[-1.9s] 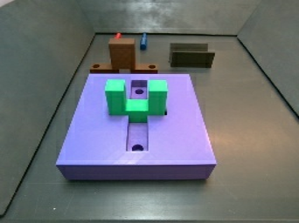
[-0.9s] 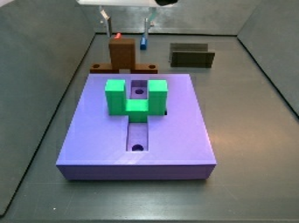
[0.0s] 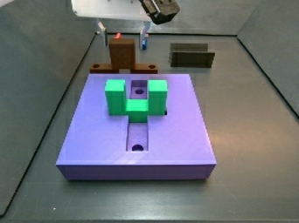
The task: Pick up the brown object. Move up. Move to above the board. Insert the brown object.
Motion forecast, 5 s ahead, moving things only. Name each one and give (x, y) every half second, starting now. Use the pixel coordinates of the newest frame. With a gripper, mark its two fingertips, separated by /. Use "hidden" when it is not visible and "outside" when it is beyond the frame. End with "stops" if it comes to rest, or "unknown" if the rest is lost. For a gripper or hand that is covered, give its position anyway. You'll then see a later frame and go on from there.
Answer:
brown T-shaped block with holes: (123, 59) (123, 59) (123, 59) (123, 59) (121, 58) (117, 44) (114, 17) hidden hidden hidden (150, 0)
gripper: (140, 47)/(107, 45) (138, 56)/(106, 54) (129, 55)/(115, 55) (130, 55)/(116, 54) (128, 55)/(113, 54) (125, 44)/(110, 44) outside outside outside outside outside

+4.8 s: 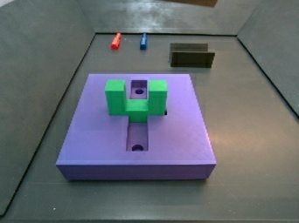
brown T-shaped block with holes: (152, 0) (147, 0) (146, 6) (141, 23) (134, 45) (133, 63) (133, 81) (133, 94) (135, 101) (139, 105) (142, 106)
gripper: outside outside outside outside (135, 19)/(139, 10) (134, 51)/(136, 40) (134, 61)/(136, 49) (134, 77)/(135, 65) (135, 83)/(135, 71) (137, 86)/(136, 74) (144, 87)/(144, 74)

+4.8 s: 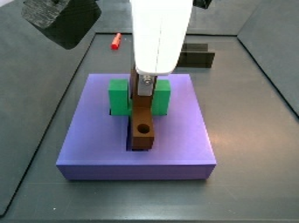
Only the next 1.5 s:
brown T-shaped block with holes: (143, 105) (141, 107) (140, 109) (139, 113)
gripper: (144, 87)/(142, 74) (143, 88)/(144, 76) (142, 89)/(143, 77) (141, 95)/(142, 82)

